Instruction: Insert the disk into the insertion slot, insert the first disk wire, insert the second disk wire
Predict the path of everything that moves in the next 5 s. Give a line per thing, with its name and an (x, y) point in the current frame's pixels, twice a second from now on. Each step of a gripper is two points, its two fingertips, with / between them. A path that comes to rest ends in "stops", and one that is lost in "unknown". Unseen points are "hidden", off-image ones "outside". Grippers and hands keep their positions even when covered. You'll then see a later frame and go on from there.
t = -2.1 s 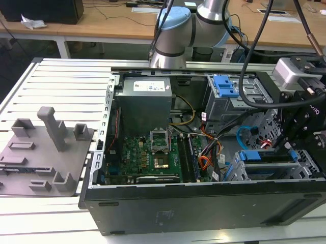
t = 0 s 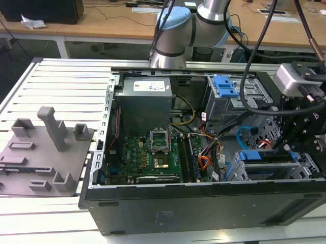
gripper: (279, 147)/(280, 149) (278, 146)/(280, 150) (286, 134)/(289, 139) (291, 130)/(291, 130) (281, 130)/(281, 131) (281, 130)/(281, 131) (281, 130)/(281, 131) (279, 129)/(282, 133) (278, 127)/(283, 135) (273, 126)/(280, 134) (261, 120)/(268, 128)

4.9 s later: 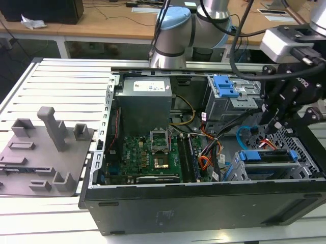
blue SATA data cable: (246, 135) (246, 135) (246, 135) (246, 135) (246, 135) (246, 135) (246, 135) (246, 137) (246, 139) stops
gripper: (265, 122)/(271, 130) (252, 119)/(258, 126) (249, 122)/(255, 129) (249, 126)/(255, 133) (249, 126)/(255, 133) (251, 129)/(253, 131) (251, 129)/(253, 131) (254, 133)/(255, 135) (257, 140)/(259, 142) (259, 144)/(261, 146) (259, 145)/(261, 147)

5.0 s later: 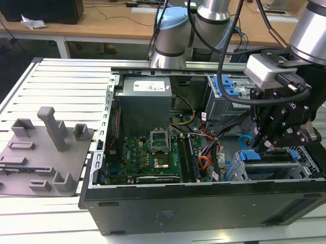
blue SATA data cable: (247, 141) (247, 141) (247, 141) (248, 141) (250, 140) (253, 139) stops
gripper: (259, 145)/(261, 147) (258, 143)/(259, 146) (257, 143)/(258, 145) (257, 143)/(258, 145) (259, 143)/(261, 145) (265, 142)/(267, 145) (265, 144)/(267, 146) (265, 145)/(267, 148) (265, 146)/(267, 148) (267, 146)/(269, 148) (269, 146)/(270, 149)

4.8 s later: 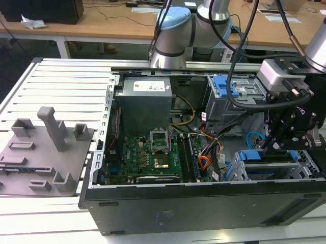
gripper: (269, 146)/(270, 148) (268, 146)/(270, 149) (268, 145)/(270, 148) (269, 148)/(271, 150) (270, 147)/(271, 150) (269, 145)/(270, 148) (268, 145)/(269, 148) (268, 147)/(269, 150) (267, 147)/(269, 151) (269, 143)/(272, 149) (272, 138)/(275, 143)

